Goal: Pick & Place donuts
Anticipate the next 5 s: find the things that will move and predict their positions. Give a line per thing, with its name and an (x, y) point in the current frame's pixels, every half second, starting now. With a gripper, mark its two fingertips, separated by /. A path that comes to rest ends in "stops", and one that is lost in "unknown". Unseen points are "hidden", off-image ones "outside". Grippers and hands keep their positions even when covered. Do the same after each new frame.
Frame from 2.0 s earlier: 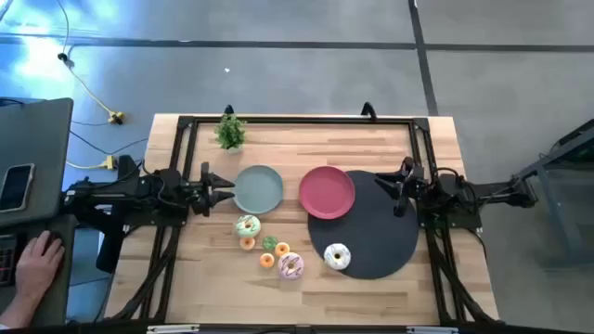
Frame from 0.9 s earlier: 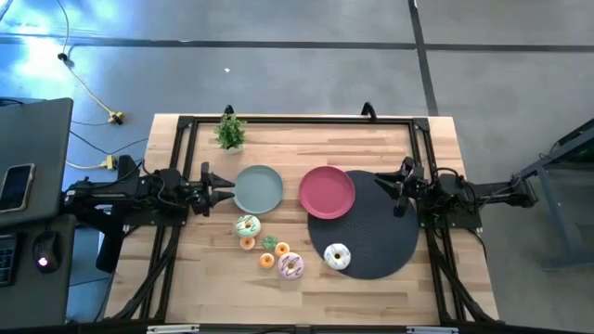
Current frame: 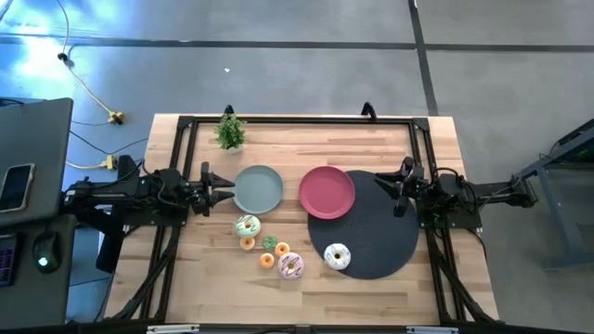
robot's left gripper: (235, 186)/(235, 195) (235, 184)/(235, 192) (230, 170)/(233, 181) (225, 165)/(229, 177) (226, 165)/(229, 178) (222, 153)/(227, 164) (234, 179)/(235, 191) (236, 193)/(234, 204) (240, 189)/(239, 200) (246, 225)/(239, 234) (245, 231)/(237, 240)
robot's right gripper: (374, 180)/(375, 175) (374, 178)/(376, 173) (377, 173)/(378, 169) (381, 170)/(381, 166) (383, 167)/(383, 164) (383, 163)/(381, 163) (348, 195)/(351, 194) (335, 210)/(338, 207) (333, 222)/(338, 214) (322, 234)/(327, 227) (303, 234)/(308, 226)

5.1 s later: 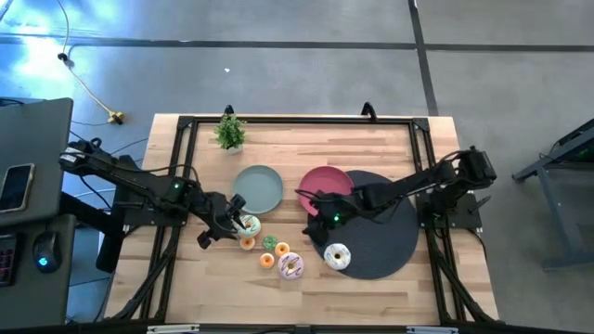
mint green frosted donut: (248, 226) (248, 226) (248, 226) (248, 226) (248, 226) (248, 226) (248, 226) (248, 226) (248, 226) (253, 207) (261, 176)
robot's left gripper: (246, 230)/(238, 239) (245, 231)/(237, 240) (241, 238)/(233, 247) (237, 237)/(230, 247) (241, 236)/(235, 246) (240, 228)/(235, 238) (242, 224)/(237, 234) (245, 227)/(240, 236) (244, 226)/(241, 232) (244, 213)/(244, 213) (256, 180)/(256, 180)

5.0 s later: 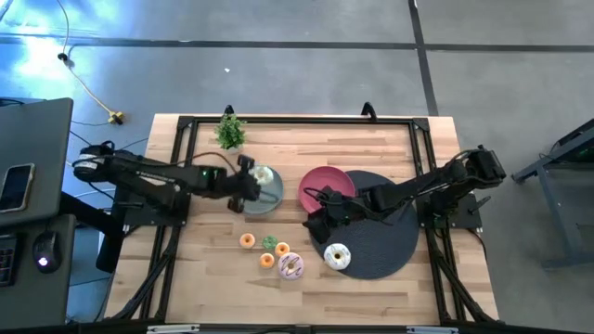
robot's left gripper: (256, 180)/(256, 180) (255, 177)/(255, 177) (252, 178)/(248, 188) (251, 172)/(246, 185) (255, 176)/(249, 190) (257, 180)/(251, 194) (258, 188)/(251, 202) (253, 215)/(243, 226) (258, 233)/(250, 245) (266, 248)/(259, 262) (274, 265)/(269, 279)
robot's right gripper: (303, 225)/(309, 217) (304, 225)/(310, 217) (305, 225)/(311, 217) (305, 227)/(312, 219) (304, 223)/(311, 216) (302, 224)/(309, 217) (297, 226)/(304, 221) (288, 246)/(295, 242) (297, 261)/(304, 253) (296, 266)/(300, 256) (293, 270)/(296, 260)

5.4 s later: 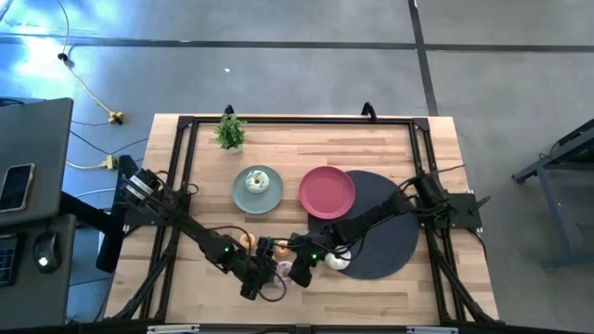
lilac striped donut: (286, 274) (286, 276) (283, 268) (268, 215) (263, 197) stops
robot's left gripper: (277, 266)/(272, 280) (279, 260)/(276, 275) (265, 242)/(261, 256) (232, 217)/(231, 229) (214, 192)/(213, 207) (210, 186)/(210, 201) (211, 188)/(211, 203) (222, 203)/(221, 218) (225, 208)/(224, 222) (226, 205)/(225, 219) (232, 206)/(230, 221)
robot's right gripper: (289, 278)/(293, 269) (289, 278)/(292, 273) (289, 263)/(290, 262) (271, 209)/(272, 208) (267, 194)/(267, 194) (269, 199)/(274, 196) (276, 191)/(284, 184) (327, 234)/(331, 223) (343, 250)/(350, 241) (338, 259)/(344, 250) (332, 264)/(337, 255)

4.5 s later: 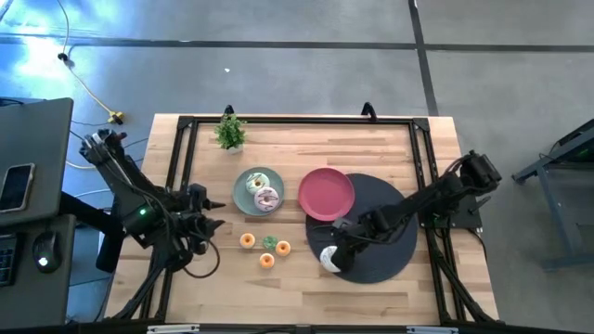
white sprinkled donut: (333, 259) (332, 260) (313, 246) (269, 211) (247, 196) stops
robot's left gripper: (226, 205)/(225, 219) (232, 206)/(230, 221) (231, 205)/(228, 219) (220, 191)/(219, 206) (203, 168)/(203, 183) (198, 161)/(198, 176) (197, 160)/(197, 175) (197, 161)/(197, 177) (201, 168)/(199, 183) (205, 177)/(202, 191) (205, 176)/(203, 190)
robot's right gripper: (338, 259)/(344, 250) (332, 264)/(337, 255) (329, 256)/(330, 255) (275, 210)/(276, 209) (247, 192)/(248, 191) (247, 190)/(251, 188) (248, 190)/(256, 186) (253, 186)/(260, 181) (284, 246)/(288, 238) (282, 247)/(287, 240) (282, 254)/(286, 245)

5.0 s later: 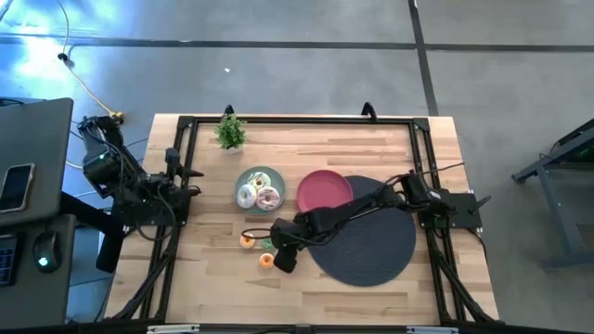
robot's left gripper: (205, 176)/(203, 190) (205, 176)/(203, 190) (204, 176)/(202, 191) (204, 174)/(202, 189) (203, 173)/(202, 187) (203, 174)/(201, 189) (203, 175)/(201, 189) (203, 175)/(201, 189) (213, 198)/(208, 212) (232, 231)/(226, 243) (245, 240)/(237, 249)
robot's right gripper: (282, 254)/(286, 245) (281, 258)/(284, 249) (283, 255)/(285, 249) (282, 234)/(282, 234) (332, 185)/(332, 185) (331, 194)/(334, 191) (304, 206)/(312, 198) (270, 255)/(274, 244) (279, 243)/(283, 231) (299, 240)/(303, 227) (312, 253)/(318, 240)

